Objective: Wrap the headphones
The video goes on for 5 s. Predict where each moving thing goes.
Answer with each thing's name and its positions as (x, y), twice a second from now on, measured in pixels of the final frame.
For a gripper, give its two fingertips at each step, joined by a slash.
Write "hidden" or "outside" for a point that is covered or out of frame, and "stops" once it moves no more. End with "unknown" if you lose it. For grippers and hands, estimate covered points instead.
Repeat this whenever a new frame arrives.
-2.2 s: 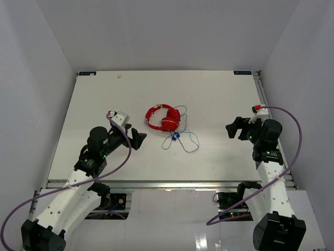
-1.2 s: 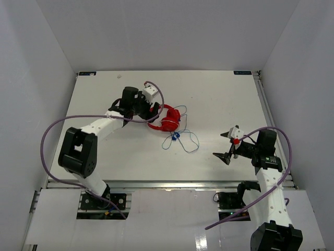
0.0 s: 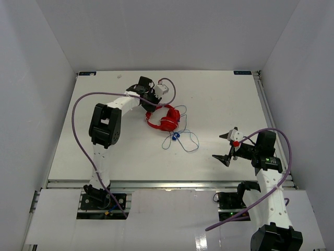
red headphones: (163, 118) (157, 117) (148, 115) (150, 116) (149, 102) (147, 82) (153, 89) (168, 114) (171, 128) (171, 124) (173, 108)
thin blue headphone cable: (181, 133) (180, 133) (178, 134) (179, 134) (178, 128) (176, 119) (179, 123) (182, 133) (188, 134) (185, 134) (186, 132)
robot's left gripper: (153, 109)/(155, 111) (149, 113)/(150, 113) (127, 114)/(128, 114) (128, 116)/(129, 116) (130, 104)/(131, 103) (126, 84)/(127, 84) (124, 74)/(125, 73) (147, 109)/(149, 109) (156, 116)/(157, 116) (155, 117)/(156, 117) (155, 101)/(156, 101)
robot's right gripper: (212, 154)/(219, 136) (212, 154)/(219, 136) (205, 137)/(211, 121) (183, 132)/(184, 116) (164, 130)/(166, 118) (160, 132)/(160, 131) (159, 119)/(159, 119) (188, 107)/(188, 106) (187, 107)/(187, 107) (184, 111)/(184, 111) (185, 111)/(185, 110)

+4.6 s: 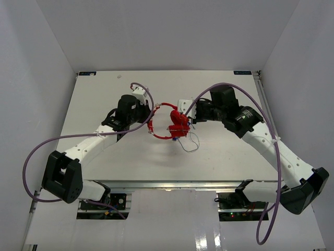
red headphones: (170, 121) (175, 104) (180, 126) (181, 132) (181, 135) (183, 122) (183, 116) (184, 113) (184, 107) (186, 96) (186, 89)
thin blue headphone cable: (185, 134) (186, 131) (188, 134) (189, 134) (189, 134) (189, 128) (190, 126) (190, 125) (190, 124) (188, 121) (188, 119)
robot's left gripper: (152, 114)/(153, 114) (157, 98)/(158, 98) (167, 113)/(168, 113) (173, 114)/(174, 115) (173, 117)/(174, 117) (171, 105)/(172, 105) (171, 97)/(172, 98) (170, 95)/(171, 96) (170, 91)/(171, 92) (172, 87)/(173, 87) (168, 80)/(169, 80)
robot's right gripper: (185, 110)/(185, 110) (186, 110)/(186, 110) (192, 102)/(192, 101) (191, 104)/(191, 104) (198, 102)/(198, 101) (198, 106)/(199, 106) (201, 106)/(201, 106) (202, 108)/(202, 108) (199, 112)/(199, 111) (191, 110)/(192, 103) (179, 109)/(183, 99)

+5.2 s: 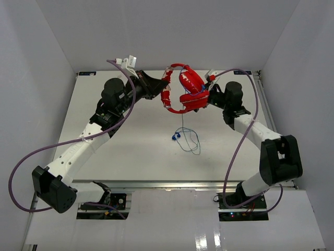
red headphones: (186, 89) (183, 89) (183, 89) (165, 64) (157, 76) (162, 123) (174, 132) (181, 89) (162, 66) (160, 113) (166, 133)
thin blue headphone cable: (188, 119) (187, 119) (187, 119) (177, 104) (174, 109) (181, 134) (183, 134) (186, 112) (176, 98) (177, 123) (180, 133)
robot's left gripper: (167, 81)/(167, 81) (163, 81)/(164, 81) (163, 81)/(164, 81) (150, 71)/(151, 71) (133, 68)/(134, 68) (143, 111)/(145, 112) (160, 116)/(161, 117) (169, 76)/(169, 76) (134, 56)/(135, 55) (145, 100)/(147, 100) (152, 116)/(154, 117)
robot's right gripper: (184, 100)/(194, 90) (194, 129)/(194, 112) (170, 132)/(173, 116) (170, 139)/(170, 138) (167, 138)/(167, 137) (186, 101)/(186, 100) (187, 110)/(187, 110) (168, 132)/(167, 131) (171, 139)/(171, 139) (170, 116)/(170, 116) (193, 103)/(193, 103)

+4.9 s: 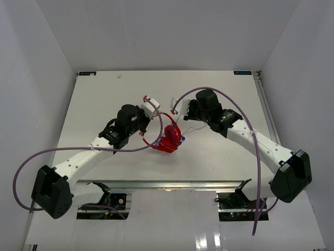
red headphones: (162, 133) (176, 131) (190, 83) (171, 88) (164, 110) (171, 128) (174, 127) (173, 128) (173, 125) (175, 122) (176, 121)
thin blue headphone cable: (180, 133) (182, 131) (189, 97) (177, 101) (172, 116) (177, 127) (179, 128) (176, 129) (177, 126) (178, 122) (178, 121)
robot's left gripper: (150, 116)/(151, 117) (164, 113)/(165, 114) (172, 67)/(173, 68) (135, 53)/(136, 53) (146, 103)/(147, 103) (163, 111)/(164, 112) (162, 114)/(163, 114) (159, 120)/(160, 120) (158, 120)/(159, 120) (153, 118)/(166, 116) (145, 113)/(158, 121)
robot's right gripper: (190, 108)/(190, 107) (186, 109)/(187, 109) (168, 129)/(168, 128) (172, 133)/(172, 133) (179, 108)/(179, 108) (190, 108)/(191, 107) (178, 128)/(178, 128) (179, 128)/(182, 126) (189, 120)/(197, 118) (203, 119)/(214, 113) (217, 121)/(233, 114)

